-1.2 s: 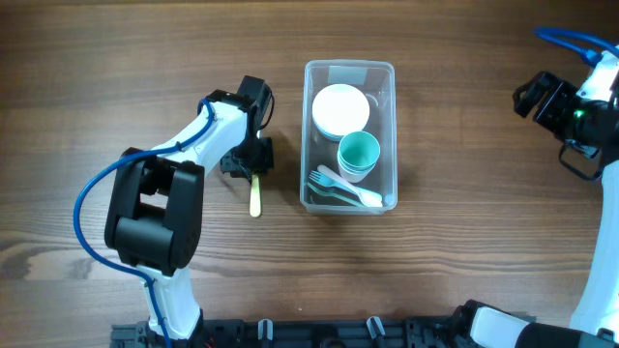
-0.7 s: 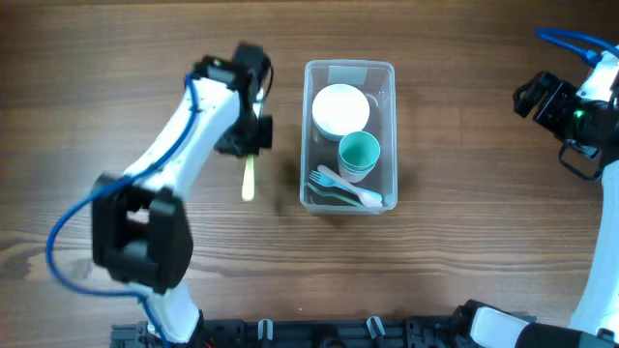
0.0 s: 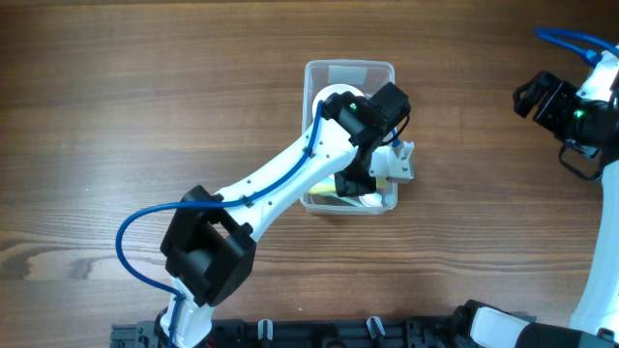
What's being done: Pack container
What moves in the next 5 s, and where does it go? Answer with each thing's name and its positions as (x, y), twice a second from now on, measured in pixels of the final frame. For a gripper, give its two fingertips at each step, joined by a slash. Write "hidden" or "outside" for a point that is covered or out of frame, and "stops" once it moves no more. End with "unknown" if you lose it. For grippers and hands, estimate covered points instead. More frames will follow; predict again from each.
yellow plastic fork: (349, 187) (347, 201) stops
robot's left gripper: (357, 179)/(358, 190) (271, 105)/(313, 148) (135, 106)/(197, 94) (121, 132)/(186, 134) (184, 210)/(233, 220) (190, 202)/(237, 213) stops
robot's right gripper: (517, 93)/(562, 121) (517, 93)/(562, 121) (517, 93)/(562, 122) (518, 92)/(563, 121) (518, 92)/(562, 121) (518, 92)/(562, 121) (515, 95)/(565, 120) (430, 204)/(480, 189) (422, 209)/(470, 192) stops

